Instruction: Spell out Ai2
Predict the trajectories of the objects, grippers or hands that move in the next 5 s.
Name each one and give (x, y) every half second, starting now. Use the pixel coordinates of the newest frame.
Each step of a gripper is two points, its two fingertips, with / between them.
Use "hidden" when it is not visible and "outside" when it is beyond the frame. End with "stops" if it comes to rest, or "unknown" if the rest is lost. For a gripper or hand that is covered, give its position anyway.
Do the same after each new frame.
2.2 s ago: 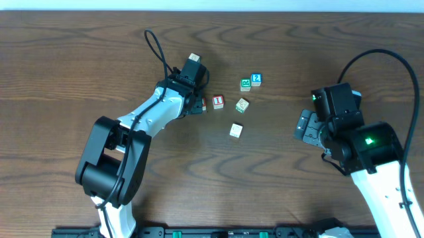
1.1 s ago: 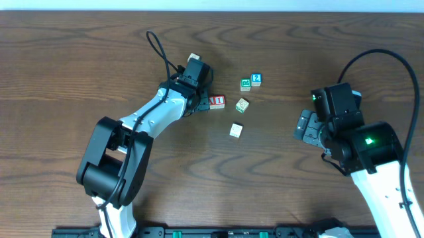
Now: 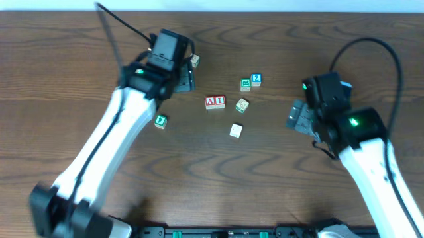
blue number 2 block: (256, 79) (256, 79) (256, 79) (256, 79) (256, 80) (257, 80) (260, 82) (262, 84) (257, 85) (247, 89) (234, 97)
robot's left gripper: (160, 78)/(186, 75) (128, 87)/(168, 86) (108, 98)/(152, 98) (106, 99)/(150, 98) (106, 98)/(151, 98) (106, 99)/(150, 100) (104, 104)/(148, 107) (98, 108)/(144, 111) (69, 141)/(119, 144) stops
robot's right gripper: (299, 115)/(336, 127) (269, 75)/(302, 84) (258, 79)/(288, 84) (254, 71)/(282, 75) (252, 79)/(276, 82) (254, 81)/(274, 83) (258, 77)/(268, 78) (260, 79)/(267, 80) (261, 81)/(268, 81) (231, 87)/(238, 87) (231, 92)/(238, 92)

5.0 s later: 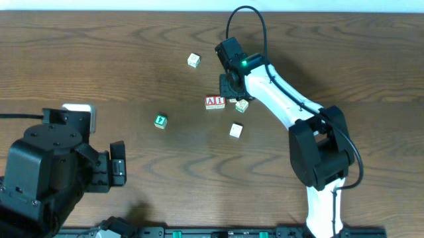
blue number 2 block: (234, 97) (234, 97) (238, 100) (245, 103) hidden hidden hidden hidden hidden hidden hidden
white block with green side: (242, 105) (245, 107) (251, 110) (255, 111) (258, 112) (260, 113) (262, 113) hidden hidden hidden hidden
robot's right gripper: (231, 92)/(238, 92) (231, 92)/(237, 92) (234, 95)/(240, 95) (247, 100)/(254, 100) (250, 105)/(256, 105) (244, 93)/(250, 93) (242, 94)/(249, 94) (238, 94)/(245, 94) (234, 98)/(240, 98) (228, 97)/(235, 97) (227, 97)/(237, 97)

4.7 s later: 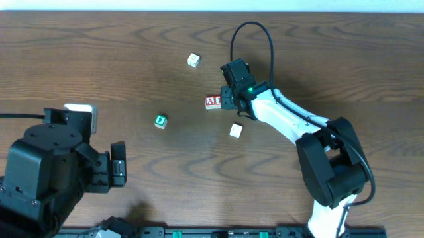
robot's right gripper: (228, 97)/(236, 97) (227, 97)/(237, 97) (235, 86)/(240, 87) (238, 86)/(240, 86) (234, 88)/(235, 89) (233, 90)/(235, 91) (232, 92)/(233, 92) (232, 94)/(233, 94) (238, 93)/(238, 93) (242, 98)/(242, 98) (239, 99)/(239, 99)

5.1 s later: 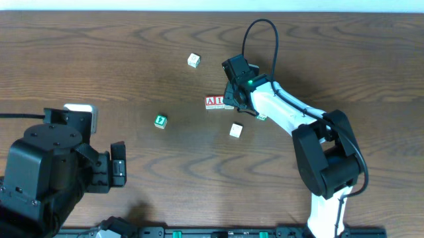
robot's left gripper: (71, 141)/(122, 145) (71, 141)/(122, 145) (71, 141)/(122, 145) (71, 141)/(122, 145) (71, 141)/(121, 145) (71, 141)/(121, 145) (71, 141)/(121, 145) (71, 141)/(121, 145) (71, 140)/(121, 144) (44, 138)/(99, 139) (87, 131)/(130, 135)
robot's right gripper: (238, 98)/(238, 98) (237, 96)/(237, 96) (254, 66)/(259, 67) (282, 82)/(324, 76) (295, 116)/(335, 109) (305, 123)/(345, 119) (296, 131)/(332, 127) (294, 138)/(328, 136) stops

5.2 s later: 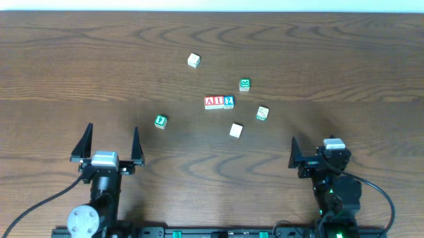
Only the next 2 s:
robot's left gripper: (92, 124)/(134, 128) (99, 130)/(136, 132) stops

